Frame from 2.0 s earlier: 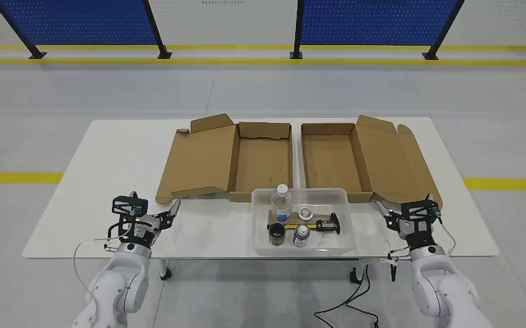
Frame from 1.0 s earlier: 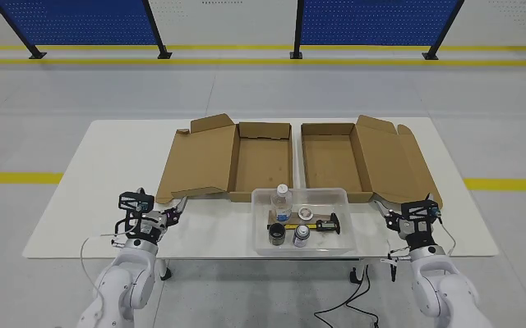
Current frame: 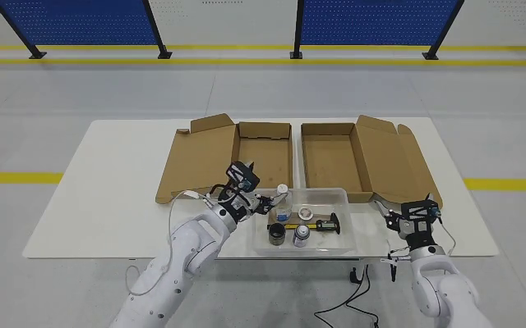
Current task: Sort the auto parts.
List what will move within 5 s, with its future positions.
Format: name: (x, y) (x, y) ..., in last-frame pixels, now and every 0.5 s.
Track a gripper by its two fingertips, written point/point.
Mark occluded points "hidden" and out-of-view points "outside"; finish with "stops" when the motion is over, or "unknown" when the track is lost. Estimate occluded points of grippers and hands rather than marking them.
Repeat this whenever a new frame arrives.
clear plastic bottle: (282, 203) (282, 203) (282, 203) (284, 205) (284, 204) (285, 201) (286, 198) (276, 189) (258, 175) (246, 169) (245, 172)
robot's left gripper: (249, 160)/(287, 194) (262, 170)/(299, 200) (265, 178)/(300, 203) (281, 181)/(294, 190) (278, 177)/(289, 184) (279, 172)/(289, 179) (288, 166)/(298, 175) (271, 145)/(282, 153) (247, 130)/(257, 135) (242, 144)/(252, 149) (227, 141)/(262, 158)

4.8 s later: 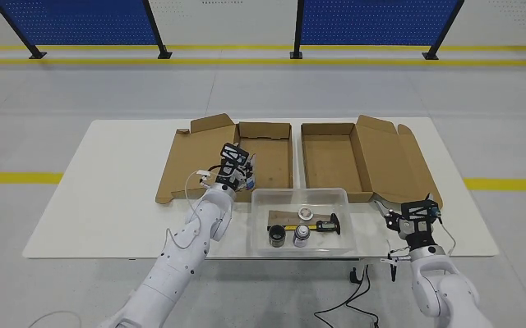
black cylindrical part: (277, 235) (277, 235) (277, 235) (276, 236) (276, 236) (275, 236) (275, 236) (275, 236) (278, 235) (282, 228) (285, 221)
robot's left gripper: (234, 143)/(255, 153) (223, 137)/(265, 156) (249, 163)/(286, 198) (268, 185)/(293, 230) (264, 191)/(287, 229) (268, 202)/(286, 234) (272, 214)/(281, 232) (272, 219)/(278, 233) (275, 225)/(278, 233) (280, 220)/(281, 221) (281, 212)/(282, 213)

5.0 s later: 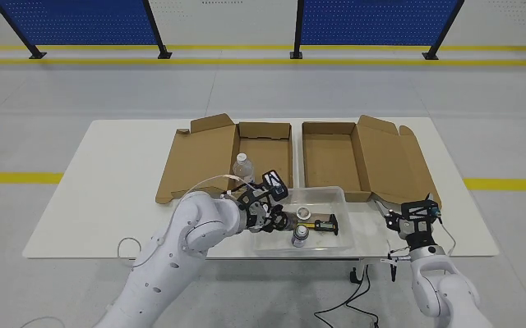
black cylindrical part: (285, 221) (284, 205) (284, 174) (268, 175) (263, 178) (261, 180) hidden (261, 180) stops
robot's left gripper: (281, 212)/(282, 213) (280, 196)/(281, 198) (278, 166)/(280, 167) (265, 168)/(267, 169) (260, 172)/(261, 173) (256, 171)/(262, 176) (269, 160)/(285, 174) (274, 170)/(310, 209) (282, 193)/(320, 235) (286, 204)/(323, 239) (286, 212)/(319, 244)

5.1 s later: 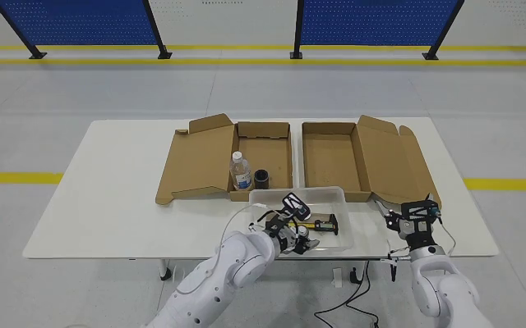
small spray can: (300, 236) (300, 236) (299, 236) (299, 236) (300, 226) (299, 216) (293, 179) (282, 176) (278, 179) stops
robot's left gripper: (287, 212)/(319, 243) (293, 218)/(314, 239) (295, 219)/(311, 238) (297, 220)/(310, 235) (299, 211)/(313, 225) (298, 202)/(314, 217) (290, 162)/(307, 174) (279, 160)/(294, 170) (272, 164)/(287, 173) (268, 165)/(290, 179) (260, 149)/(300, 171)

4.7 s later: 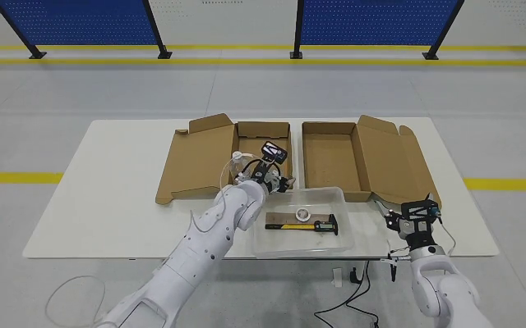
robot's left gripper: (263, 160)/(296, 180) (252, 142)/(296, 165) (192, 159)/(245, 174) (161, 172)/(215, 185) stops
robot's right gripper: (371, 188)/(423, 181) (371, 188)/(423, 181) (371, 188)/(423, 181) (371, 188)/(423, 181) (366, 184)/(419, 172) (319, 189)/(364, 168) (309, 202)/(348, 180) (299, 199)/(339, 184) (293, 200)/(333, 188) (290, 201)/(329, 188) (294, 200)/(333, 192)

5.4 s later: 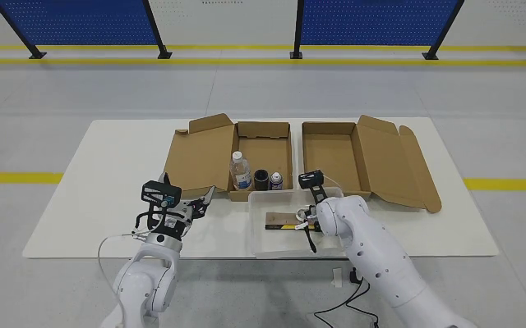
white tape roll: (302, 214) (302, 214) (302, 214) (302, 212) (302, 211) (303, 211) (325, 194) (351, 155) (351, 164) (350, 174) (351, 180)
robot's right gripper: (300, 199)/(324, 193) (298, 201)/(316, 196) (298, 202)/(314, 197) (305, 199)/(305, 199) (303, 195)/(304, 195) (299, 197)/(299, 197) (323, 178)/(324, 178) (352, 140)/(353, 140) (346, 143)/(347, 143) (347, 161)/(348, 161) (339, 158)/(359, 157)

